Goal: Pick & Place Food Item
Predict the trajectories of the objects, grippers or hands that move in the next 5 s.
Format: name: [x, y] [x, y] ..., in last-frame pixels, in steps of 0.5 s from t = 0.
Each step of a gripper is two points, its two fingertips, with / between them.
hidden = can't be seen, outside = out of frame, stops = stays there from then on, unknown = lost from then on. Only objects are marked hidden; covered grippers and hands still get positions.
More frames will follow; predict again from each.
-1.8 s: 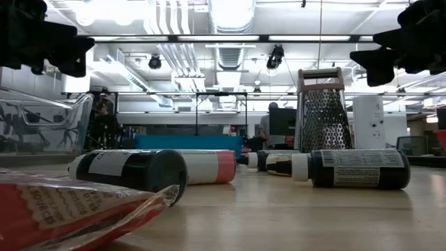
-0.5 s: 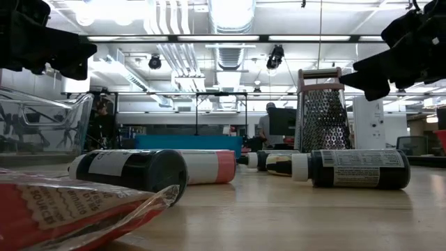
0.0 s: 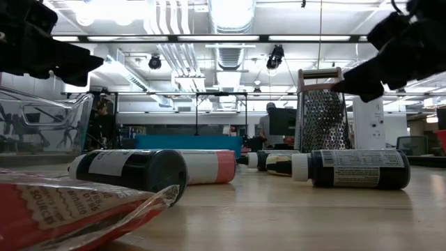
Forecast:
round beige bread: hidden hidden hidden hidden hidden hidden hidden hidden [323, 156] [329, 131] [363, 100]
robot's left gripper: [103, 62]/[90, 55] [106, 64]/[94, 57] [107, 69]/[96, 62] [107, 69]/[97, 63] [108, 70]/[98, 63] stops
robot's right gripper: [343, 78]/[331, 89] [336, 102]/[324, 105] [354, 127]/[339, 130] [349, 146]/[336, 145] [339, 152]/[327, 149] [340, 163]/[329, 160] [333, 162]/[328, 160] [331, 161]/[331, 161] [326, 154]/[326, 154] [328, 127]/[328, 127] [369, 92]/[368, 92]

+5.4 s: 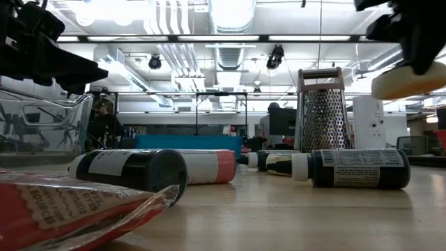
robot's right gripper: [421, 74]/[420, 75] outside outside outside outside outside outside outside [380, 82]/[365, 85] [321, 97]/[310, 100] [321, 129]/[307, 129]

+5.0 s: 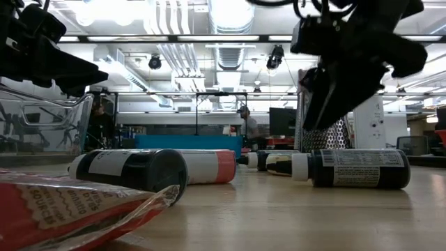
pink frosted donut: hidden hidden hidden hidden hidden hidden hidden hidden [157, 155] [174, 117] [194, 71]
robot's left gripper: [108, 78]/[98, 72] [108, 81]/[99, 75] [116, 71]/[108, 64] [152, 90]/[144, 86] [164, 129]/[158, 128] [154, 139]/[147, 135] [153, 159]/[147, 159] [159, 166]/[151, 167] [160, 164]/[159, 164] [189, 116]/[189, 116] [193, 67]/[193, 66]
robot's right gripper: [321, 129]/[307, 129] [315, 145]/[301, 143] [306, 139]/[294, 137] [311, 134]/[298, 133] [328, 136]/[313, 134] [338, 145]/[321, 142] [338, 145]/[321, 141] [337, 145]/[320, 141] [334, 143]/[318, 140] [323, 139]/[309, 137] [271, 103]/[264, 104]

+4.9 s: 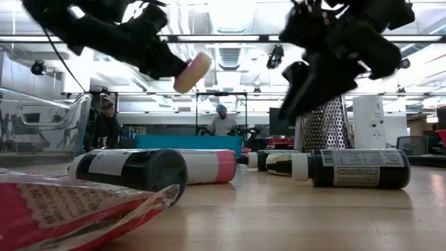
pink frosted donut: [192, 73] [198, 64] [211, 64] [214, 64] [214, 63] [214, 62] [214, 63] [214, 63] [215, 65] [221, 72] [233, 84]
robot's left gripper: [196, 72]/[196, 72] [196, 64]/[196, 63] [215, 64]/[215, 64] [215, 63]/[216, 63] [215, 63]/[216, 63] [216, 62]/[217, 62] [216, 63]/[217, 62] [214, 58]/[215, 58] [214, 55]/[214, 52] [209, 60]/[205, 49] [201, 58]/[194, 47]
robot's right gripper: [288, 115]/[277, 116] [231, 56]/[233, 64] [226, 60]/[231, 68] [223, 57]/[230, 65] [220, 50]/[226, 58] [221, 53]/[221, 54] [222, 59]/[222, 59] [225, 65]/[226, 65] [227, 67]/[227, 67] [230, 72]/[230, 72] [241, 75]/[241, 75]

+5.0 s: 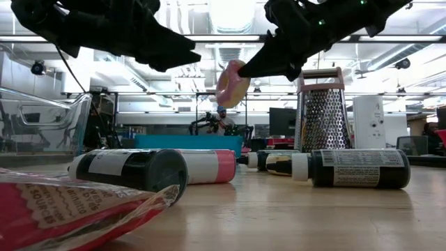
pink frosted donut: [233, 84] [284, 88] [360, 84] [439, 67] hidden hidden hidden hidden hidden hidden hidden
red plastic basket: [444, 143] [444, 143] [444, 143] [444, 143] [444, 143] [444, 143] hidden [439, 152] stops
robot's left gripper: [201, 58]/[194, 47] [198, 67]/[190, 57] [198, 67]/[190, 56] [198, 67]/[190, 56] [198, 66]/[190, 56] [198, 65]/[190, 54] [198, 65]/[190, 54] [198, 65]/[190, 54] [198, 65]/[190, 54] [194, 75]/[184, 66] [181, 85]/[163, 63]
robot's right gripper: [241, 75]/[241, 75] [286, 73]/[286, 73] [369, 69]/[369, 69] outside outside outside outside outside outside outside [431, 46]/[421, 51]

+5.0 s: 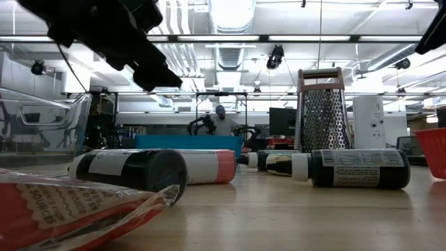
robot's left gripper: [181, 85]/[163, 63] [184, 110]/[170, 89] [196, 116]/[193, 120] [197, 126]/[194, 134] [193, 143]/[190, 154] [195, 148]/[193, 159] [197, 154]/[195, 163] [196, 158]/[194, 166] [195, 159]/[194, 163] [188, 147]/[188, 150] [180, 115]/[179, 119]
robot's right gripper: [431, 46]/[421, 51] [429, 58]/[419, 60] [425, 62]/[415, 63] [425, 62]/[413, 62] [421, 60]/[410, 60] [421, 59]/[410, 60] [421, 59]/[410, 60] [421, 59]/[410, 60] [421, 58]/[410, 60] [418, 59]/[408, 60] [358, 55]/[355, 53]

